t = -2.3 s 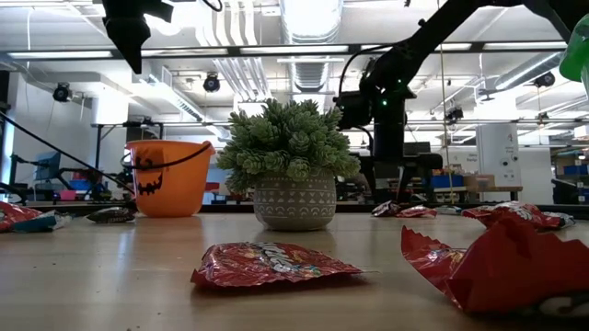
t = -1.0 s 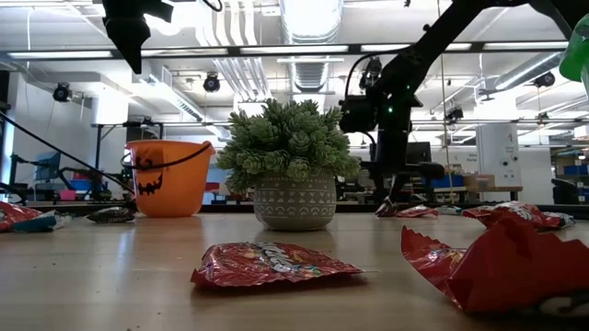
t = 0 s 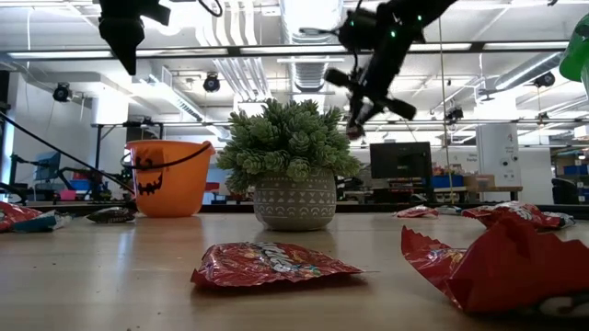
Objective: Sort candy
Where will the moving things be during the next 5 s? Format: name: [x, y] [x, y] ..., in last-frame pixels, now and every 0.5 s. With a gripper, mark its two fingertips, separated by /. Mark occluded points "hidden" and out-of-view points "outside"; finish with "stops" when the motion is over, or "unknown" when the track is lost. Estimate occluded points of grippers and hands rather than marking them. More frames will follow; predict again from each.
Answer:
brown and silver candy bar: [354, 131] [324, 109] [316, 106] [306, 100] [301, 94] [297, 91] [297, 92] [294, 86] [299, 91] [303, 95] [302, 95]
robot's right gripper: [348, 133]/[348, 133] [317, 110]/[317, 110] [303, 102]/[305, 104] [299, 99]/[301, 101] [297, 97]/[299, 98] [290, 86]/[291, 88] [294, 92]/[295, 93] [288, 83]/[290, 85] [294, 90]/[296, 91] [299, 93]/[300, 95] [299, 93]/[300, 95]

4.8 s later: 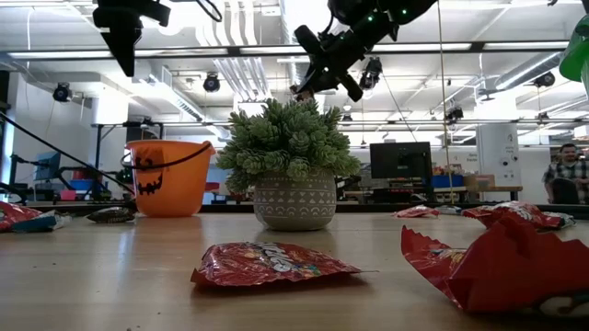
robot's right gripper: [299, 93]/[300, 95] [299, 93]/[300, 95] [304, 100]/[306, 101] [305, 100]/[307, 102] [305, 101]/[307, 102] [305, 100]/[307, 102] [305, 100]/[306, 101] [303, 98]/[305, 99] [297, 98]/[300, 100] [292, 98]/[301, 108] [314, 94]/[323, 104]

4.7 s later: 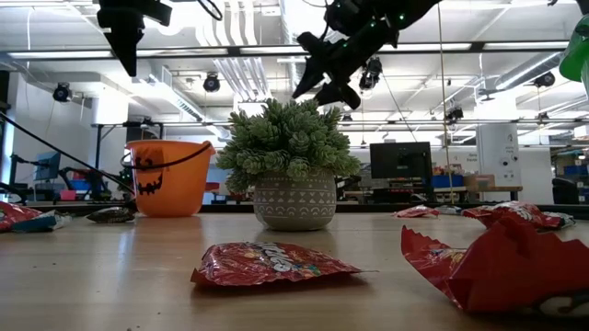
robot's left gripper: [133, 74]/[133, 75] [124, 66]/[125, 60] [105, 78]/[103, 70] [112, 130]/[107, 123] [116, 164]/[111, 159] [118, 173]/[115, 170] [117, 181]/[113, 179] [112, 187]/[107, 185] [114, 196]/[111, 197] [114, 207]/[112, 212] [107, 221]/[106, 226]
robot's right gripper: [295, 98]/[304, 108] [332, 88]/[340, 98] [358, 83]/[366, 92] [363, 85]/[371, 94] [363, 85]/[371, 94] [363, 85]/[371, 94] [363, 85]/[371, 94] [363, 85]/[371, 94] [367, 86]/[375, 95] stops

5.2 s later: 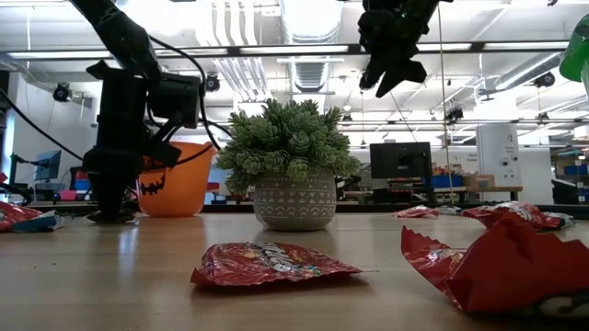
dark brown candy packet: [112, 215] [111, 209] [109, 203] [134, 177] [198, 120] [240, 90] [250, 100] [262, 109] hidden hidden hidden
robot's left gripper: [107, 221]/[106, 226] [113, 219]/[112, 222] [109, 222]/[109, 222] [123, 183]/[123, 183] [208, 107]/[208, 107] [258, 86]/[258, 86] [282, 103]/[282, 103] [290, 122]/[291, 120] [287, 110]/[288, 107] [280, 75]/[279, 73] [268, 79]/[267, 77]
robot's right gripper: [369, 87]/[378, 96] [377, 88]/[386, 98] [382, 89]/[392, 98] [382, 89]/[391, 98] [379, 88]/[389, 98] [375, 88]/[385, 98] [365, 86]/[377, 96] [366, 87]/[378, 96] [374, 98]/[388, 107] [401, 125]/[418, 132] [457, 134]/[468, 139]

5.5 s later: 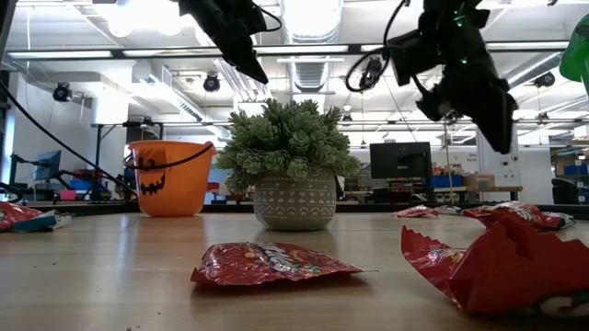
robot's left gripper: [265, 80]/[264, 78] [264, 81]/[263, 79] [262, 82]/[261, 80] [252, 88]/[250, 86] [250, 89]/[247, 87] [246, 91]/[243, 89] stops
robot's right gripper: [505, 147]/[511, 150] [491, 154]/[513, 155] [487, 160]/[514, 159] [509, 169]/[542, 167] [486, 182]/[517, 183] [491, 193]/[522, 195] [501, 204]/[536, 205] [518, 212]/[554, 213] [509, 212]/[544, 214] [510, 217]/[545, 220] [510, 227]/[537, 230]

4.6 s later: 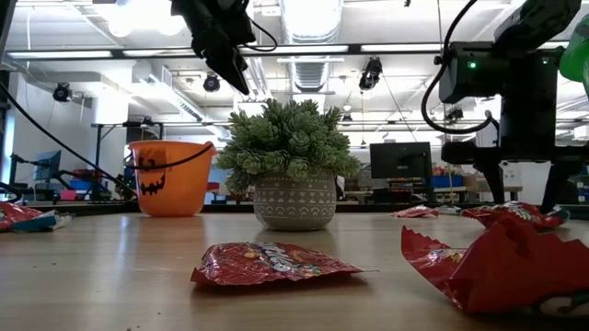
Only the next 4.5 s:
blue and white candy bar: hidden hidden hidden [464, 139] [492, 76] [543, 35] [571, 6] hidden hidden hidden
robot's left gripper: [246, 92]/[243, 89] [246, 92]/[243, 89] [245, 92]/[242, 89] [234, 97]/[232, 94] [228, 95]/[226, 91] [205, 75]/[204, 69] [187, 50]/[187, 42] [172, 43]/[173, 34] [162, 45]/[164, 35] [159, 48]/[163, 32]
robot's right gripper: [512, 220]/[548, 222] [513, 227]/[531, 230] [495, 211]/[500, 211] [458, 140]/[461, 141] [482, 63]/[484, 65] [587, 14]/outside outside outside outside [521, 14]/[537, 34]

